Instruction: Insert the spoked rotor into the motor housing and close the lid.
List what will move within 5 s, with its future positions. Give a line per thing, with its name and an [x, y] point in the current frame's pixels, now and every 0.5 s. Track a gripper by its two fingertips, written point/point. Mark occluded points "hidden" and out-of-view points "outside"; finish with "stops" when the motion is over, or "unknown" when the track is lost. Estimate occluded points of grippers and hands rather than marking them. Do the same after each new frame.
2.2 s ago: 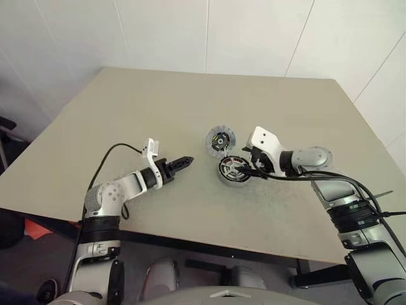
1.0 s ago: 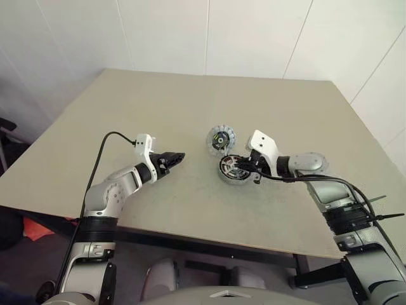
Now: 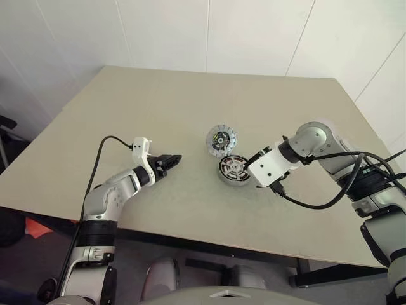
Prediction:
spoked rotor: [235, 168] [235, 168] [233, 168] [231, 166] [240, 161] [249, 158] [245, 165] [240, 171] [255, 176] [242, 164] [241, 164]
round grey motor housing: [235, 172] [235, 172] [232, 171] [230, 169] [238, 164] [247, 161] [244, 169] [240, 174] [254, 179] [241, 167] [241, 167]
round grey motor lid: [221, 141] [221, 141] [216, 145] [212, 148] [232, 136] [258, 132] [263, 142] [265, 149] [280, 156] [277, 161] [277, 162]
left gripper: [181, 156]/[180, 156] [183, 156]/[181, 156] [183, 156]/[181, 156] [183, 156]/[182, 156] [185, 159]/[183, 159] [185, 163]/[183, 163] [184, 165]/[182, 165] [183, 166]/[181, 166] [185, 161]/[183, 162] stops
right gripper: [254, 186]/[244, 169] [247, 193]/[238, 172] [243, 189]/[235, 169] [235, 183]/[232, 164] [237, 172]/[238, 159] [239, 157]/[247, 155] [232, 153]/[246, 155] [225, 144]/[242, 149] [287, 166]/[283, 152] [278, 185]/[265, 167] [261, 176]/[253, 163]

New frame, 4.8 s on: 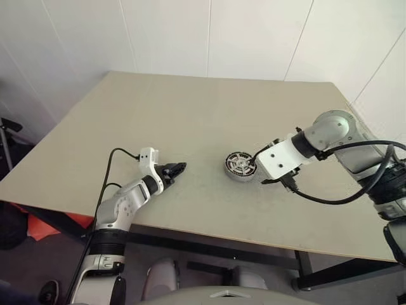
round grey motor lid: [277, 161] [278, 163] [279, 164] [275, 160] [271, 157] [257, 156] [248, 161] [241, 165] stops
left gripper: [187, 163]/[185, 163] [187, 162]/[185, 161] [188, 157]/[185, 157] [194, 151]/[188, 149] [200, 145]/[190, 141] [198, 140]/[188, 136] [197, 139]/[187, 134] [196, 139]/[185, 134] [201, 146]/[192, 141] [202, 150]/[193, 144] [200, 150]/[190, 145]
right gripper: [261, 183]/[251, 162] [261, 166]/[257, 163] [271, 133]/[271, 121] [273, 142]/[274, 134] [275, 151]/[277, 147] [258, 153]/[261, 151] [243, 158]/[246, 156] [232, 161]/[235, 159] [235, 160]/[242, 152] [235, 163]/[245, 150] [235, 167]/[245, 152]

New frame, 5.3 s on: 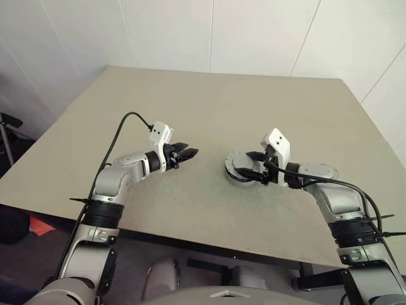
round grey motor housing: [241, 172] [245, 173] [247, 174] [246, 173] [247, 172] [246, 172] [246, 172] [249, 172] [253, 174] [259, 177] [258, 176]
round grey motor lid: [242, 166] [246, 168] [247, 169] [246, 168] [248, 167] [247, 167] [247, 167] [250, 167] [255, 168] [260, 172] [259, 171]
left gripper: [199, 150]/[189, 145] [198, 151]/[189, 145] [198, 151]/[189, 146] [204, 148]/[195, 144] [228, 138]/[222, 138] [239, 156]/[233, 158] [236, 163]/[232, 161] [241, 169]/[236, 168] [244, 169]/[239, 169] [249, 170]/[243, 170] [249, 170]/[243, 170]
right gripper: [234, 169]/[245, 153] [238, 172]/[248, 156] [240, 175]/[250, 157] [239, 173]/[248, 156] [240, 173]/[250, 156] [239, 173]/[248, 155] [239, 173]/[248, 155] [240, 172]/[250, 152] [245, 163]/[255, 143] [264, 147]/[279, 136] [275, 169]/[287, 177]

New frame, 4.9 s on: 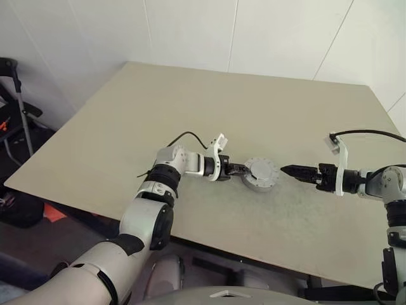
round grey motor housing: [260, 177] [252, 173] [243, 169] [240, 165] [236, 158] [231, 156] [214, 153] [215, 150] [217, 142] [215, 130] [206, 132]
round grey motor lid: [261, 172] [252, 168] [243, 165] [240, 161] [236, 153] [231, 151] [214, 148] [215, 145] [217, 137] [215, 124] [206, 125]
left gripper: [251, 170]/[245, 170] [243, 170]/[238, 169] [236, 168]/[231, 167] [235, 167]/[230, 167] [236, 164]/[231, 164] [232, 165]/[227, 166] [214, 170]/[210, 173] [209, 152]/[205, 156] [183, 143]/[181, 146] [166, 133]/[163, 139] [175, 119]/[176, 133]
right gripper: [280, 169]/[292, 176] [256, 170]/[266, 179] [245, 162]/[256, 174] [239, 157]/[249, 172] [234, 158]/[244, 170] [230, 156]/[238, 168] [218, 151]/[224, 162] [220, 145]/[226, 157] [222, 138]/[226, 152] [222, 126]/[224, 142] [214, 129]/[218, 144]

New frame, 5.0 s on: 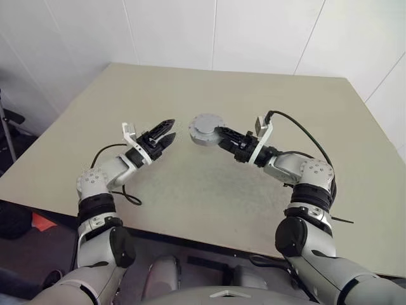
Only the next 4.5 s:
round grey motor housing: [206, 132] [203, 131] [202, 132] [202, 131] [185, 135] [153, 139] [140, 144] [133, 147] [147, 142] [140, 144]
round grey motor lid: [206, 125] [203, 125] [202, 127] [202, 126] [185, 129] [153, 135] [139, 139] [131, 142] [147, 137] [139, 139]
left gripper: [175, 119]/[176, 133] [191, 121]/[190, 137] [201, 124]/[198, 139] [204, 124]/[200, 139] [187, 128]/[184, 141] [152, 130]/[151, 142] [128, 131]/[129, 144] [85, 135]/[89, 150] [133, 99]/[112, 104] [190, 137]/[172, 126]
right gripper: [214, 129]/[218, 144] [211, 129]/[214, 144] [210, 130]/[213, 145] [210, 129]/[213, 143] [212, 127]/[220, 143] [217, 129]/[226, 142] [215, 129]/[224, 142] [215, 126]/[224, 137] [228, 132]/[243, 125] [246, 151]/[261, 135]

